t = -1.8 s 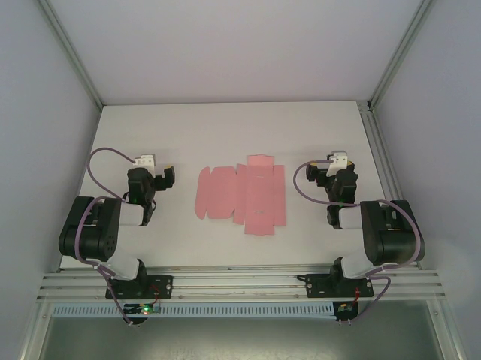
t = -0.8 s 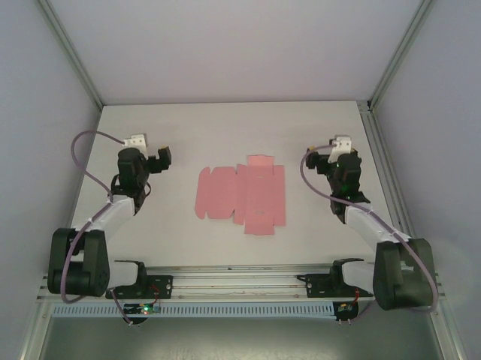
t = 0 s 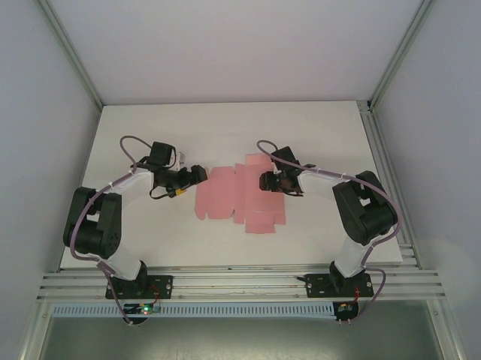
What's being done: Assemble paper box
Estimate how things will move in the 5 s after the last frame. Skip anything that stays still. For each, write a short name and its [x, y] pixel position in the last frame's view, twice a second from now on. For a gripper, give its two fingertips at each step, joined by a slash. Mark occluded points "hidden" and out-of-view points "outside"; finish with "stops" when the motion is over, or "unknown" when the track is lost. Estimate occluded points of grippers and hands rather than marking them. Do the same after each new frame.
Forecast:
pink cardboard box blank: [243, 193] [241, 190] [240, 187] [239, 184] [239, 180] [239, 176] [240, 164] [243, 141] [245, 117] [237, 117] [242, 155]
robot's left gripper: [189, 187]/[207, 177] [198, 199]/[216, 190] [198, 216]/[213, 205] [204, 213]/[214, 202] [212, 195]/[219, 187] [218, 182]/[222, 179] [224, 173]/[224, 173] [227, 130]/[228, 130] [226, 125]/[226, 125] [204, 138]/[212, 137] [152, 150]/[180, 147]
robot's right gripper: [263, 182]/[275, 183] [263, 178]/[274, 180] [263, 177]/[273, 179] [262, 177]/[272, 179] [262, 177]/[272, 179] [261, 177]/[270, 179] [261, 178]/[278, 180] [288, 153]/[302, 159] [283, 140]/[284, 141] [283, 141]/[284, 141] [280, 147]/[280, 147]

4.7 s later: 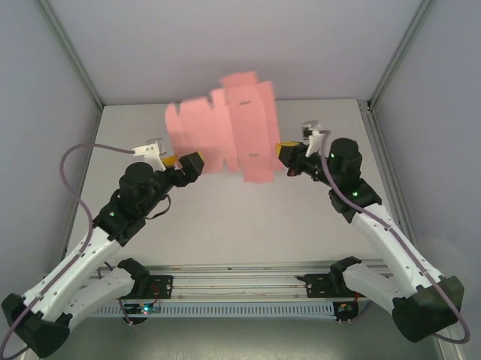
pink cardboard box blank: [228, 131] [252, 171] [248, 205] [243, 204] [239, 204] [234, 204] [227, 200] [225, 198] [228, 188] [225, 184] [229, 184]
robot's left gripper: [177, 156]/[199, 152] [148, 145]/[179, 143] [175, 151]/[204, 153] [171, 168]/[196, 165] [188, 168]/[210, 169] [196, 164]/[215, 166] [195, 169]/[214, 163] [184, 172]/[205, 165] [160, 180]/[181, 168] [162, 193]/[181, 180] [177, 181]/[192, 169]
robot's right gripper: [276, 144]/[276, 144] [283, 162]/[283, 161] [265, 165]/[265, 165] [255, 172]/[255, 172] [254, 167]/[254, 167] [252, 168]/[252, 168] [247, 167]/[247, 167] [244, 167]/[244, 167] [252, 161]/[252, 161] [255, 159]/[255, 159] [256, 160]/[256, 160]

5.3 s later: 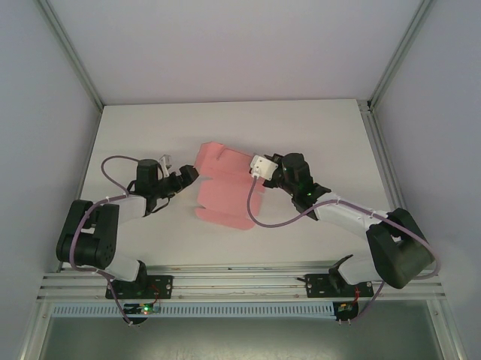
pink cardboard box blank: [232, 184] [233, 186] [224, 180] [223, 182] [223, 183] [224, 183] [225, 188] [223, 189] [227, 193] [231, 193] [236, 193]
robot's left gripper: [186, 181]/[199, 171] [189, 179]/[200, 172] [184, 178]/[197, 173] [196, 162]/[202, 160] [200, 159]/[200, 159] [203, 165]/[203, 165] [202, 170]/[202, 170] [198, 170]/[199, 170] [207, 174]/[207, 174] [221, 186]/[221, 186] [220, 180]/[227, 186]
robot's right gripper: [259, 158]/[259, 158] [261, 157]/[261, 157] [259, 158]/[260, 158] [258, 161]/[258, 161] [260, 160]/[260, 160] [259, 160]/[259, 160] [259, 164]/[259, 164] [254, 168]/[255, 168] [255, 170]/[255, 170] stops

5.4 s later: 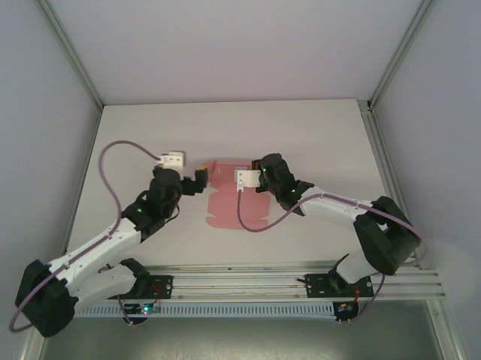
pink cardboard box blank: [239, 193] [234, 194] [235, 195] [237, 195] [238, 194] [236, 194] [232, 194] [232, 194] [233, 192] [233, 184] [232, 185]
robot's left gripper: [173, 164]/[202, 166] [151, 178]/[174, 166] [179, 169]/[194, 165] [206, 172]/[213, 174] [212, 172]/[220, 175] [216, 176]/[224, 180] [214, 173]/[216, 173] [214, 170]/[217, 170] [215, 170]/[216, 171] [214, 161]/[215, 161] [210, 159]/[212, 159]
robot's right gripper: [252, 164]/[252, 164] [248, 170]/[248, 170] [249, 171]/[249, 171] [251, 171]/[251, 170] [251, 171]/[251, 171] [247, 176]/[247, 176] [245, 175]/[245, 175] [245, 177]/[245, 176] [247, 174]/[248, 168] [243, 184]/[251, 156] [265, 158]/[290, 136]

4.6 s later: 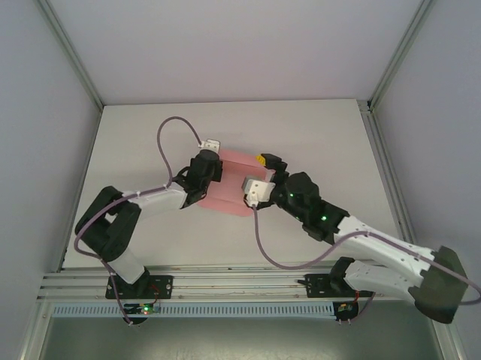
pink cardboard box blank: [232, 182] [232, 185] [233, 185] [238, 184] [243, 180] [234, 169] [234, 169] [234, 170] [237, 169] [238, 168] [238, 174]
robot's right gripper: [244, 186]/[256, 158] [265, 158]/[290, 138] [254, 168]/[275, 148] [247, 155]/[271, 139] [255, 153]/[281, 139] [295, 156]/[314, 154] [274, 155]/[278, 155] [261, 152]/[263, 151] [248, 157]/[252, 155] [246, 155]/[249, 153] [272, 153]/[283, 149]

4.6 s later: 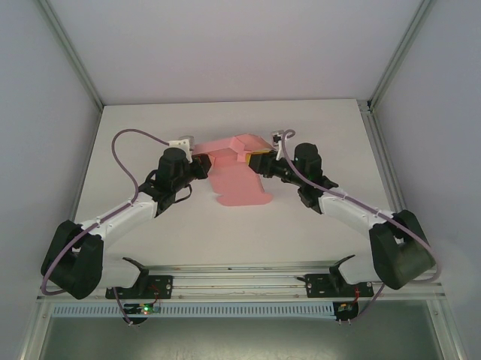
pink cardboard box blank: [238, 168] [238, 175] [238, 181] [236, 182] [235, 180] [238, 178] [241, 174] [249, 168] [256, 166] [247, 171] [213, 185]
robot's left gripper: [209, 156]/[210, 156] [208, 156]/[209, 156] [216, 163]/[218, 163] [217, 160]/[218, 160] [216, 161]/[218, 161] [219, 161]/[220, 161] [219, 161]/[220, 161] [223, 163]/[224, 163] [227, 163]/[228, 162] [221, 158]/[222, 158] [209, 146]/[211, 147]
robot's right gripper: [247, 154]/[252, 152] [278, 155]/[291, 151] [287, 145]/[300, 139] [257, 164]/[262, 157] [246, 169]/[254, 159] [246, 164]/[256, 154] [252, 147]/[253, 147] [260, 137]/[260, 137] [263, 133]/[263, 133] [250, 150]/[270, 137] [291, 151]/[319, 143]

